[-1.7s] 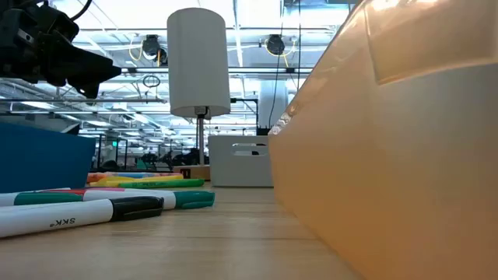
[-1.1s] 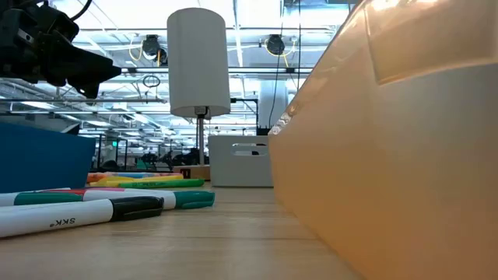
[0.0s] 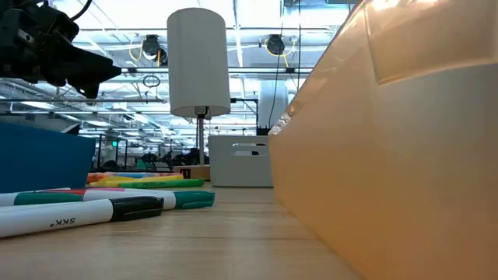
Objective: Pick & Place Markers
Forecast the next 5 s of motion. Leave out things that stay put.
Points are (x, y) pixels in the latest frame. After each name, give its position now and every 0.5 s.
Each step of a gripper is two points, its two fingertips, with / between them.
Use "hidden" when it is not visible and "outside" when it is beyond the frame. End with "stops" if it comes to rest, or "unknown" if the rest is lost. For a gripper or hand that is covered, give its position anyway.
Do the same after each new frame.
robot's right gripper: (430, 46)/(404, 61) (430, 46)/(404, 61) (420, 36)/(398, 53) (422, 31)/(402, 60) (402, 40)/(388, 66) (406, 90)/(400, 103) (475, 172)/(466, 168) (471, 186)/(462, 183) (488, 213)/(474, 206) (487, 213)/(481, 210) (486, 212)/(484, 211)

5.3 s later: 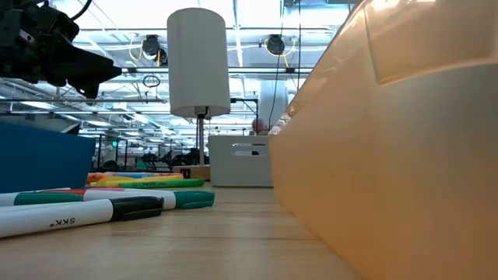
marker with dark cap: hidden hidden hidden hidden hidden hidden hidden (342, 11) (329, 15) (321, 16) (323, 11)
robot's left gripper: (121, 71)/(112, 63) (121, 71)/(112, 63) (121, 71)/(112, 63) (121, 71)/(112, 63) (121, 71)/(112, 63) (121, 71)/(112, 63) (121, 71)/(112, 63) (121, 67)/(113, 60) (121, 14)/(110, 2) (204, 13)/(200, 3) outside
robot's right gripper: (486, 212)/(485, 211) (485, 212)/(484, 211) (485, 212)/(484, 211) (471, 187)/(470, 187) (454, 162)/(453, 162) (443, 147)/(442, 147) (391, 90)/(390, 91) (348, 25)/(347, 26) (320, 8)/(319, 9) (310, 19)/(309, 20) (316, 7)/(315, 8)

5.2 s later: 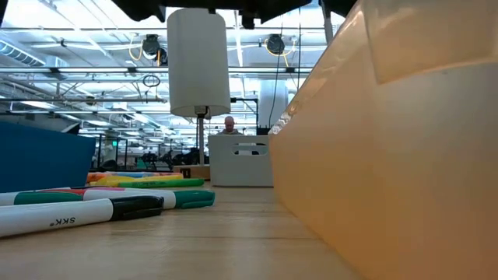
marker with dark cap: (325, 8) (324, 6) (323, 5) (322, 4) (265, 2) (122, 10) (35, 25) hidden hidden hidden hidden
robot's left gripper: outside outside outside outside outside (119, 15)/(121, 10) outside outside (20, 101)/(19, 88) (160, 20)/outside (199, 34)/(192, 13)
robot's right gripper: (316, 4)/(316, 5) (315, 3)/(315, 5) (315, 2)/(314, 3) (315, 3)/(314, 4) (316, 5)/(313, 9) (317, 22)/(317, 25) (341, 24)/(339, 29) (355, 20)/(351, 28) outside outside/(448, 21) outside

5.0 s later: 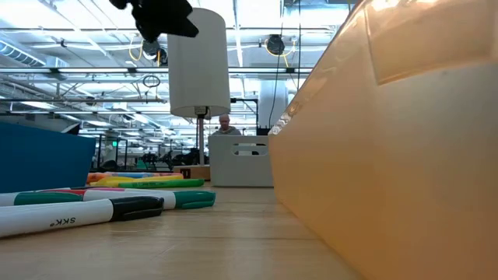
robot's left gripper: (199, 34)/(192, 13) (208, 45)/(201, 27) (211, 49)/(205, 33) (211, 49)/(205, 33) (210, 50)/(204, 33) (210, 50)/(204, 33) (210, 51)/(204, 33) (210, 51)/(204, 34) (211, 50)/(205, 34) (238, 15)/outside (297, 1)/outside
robot's right gripper: outside outside outside outside outside outside outside outside (475, 131)/(474, 132) (370, 25)/(369, 26) outside

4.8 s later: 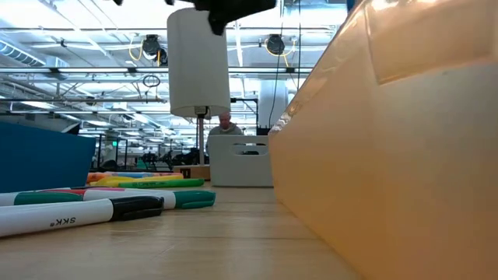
marker with blue cap: (351, 2) (335, 4) (333, 3) (323, 1) (226, 2) (80, 28) (2, 98) hidden hidden hidden hidden
robot's left gripper: outside outside (343, 11)/outside outside outside (70, 47)/(71, 44) outside outside outside (86, 68)/(82, 51) outside

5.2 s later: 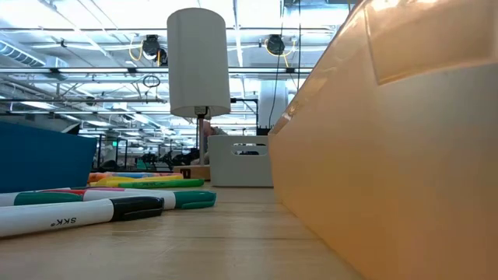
robot's left gripper: outside outside outside (216, 4)/outside (216, 5)/outside (215, 9)/outside stops
robot's right gripper: outside outside outside outside outside outside outside outside outside outside (470, 173)/(462, 166)

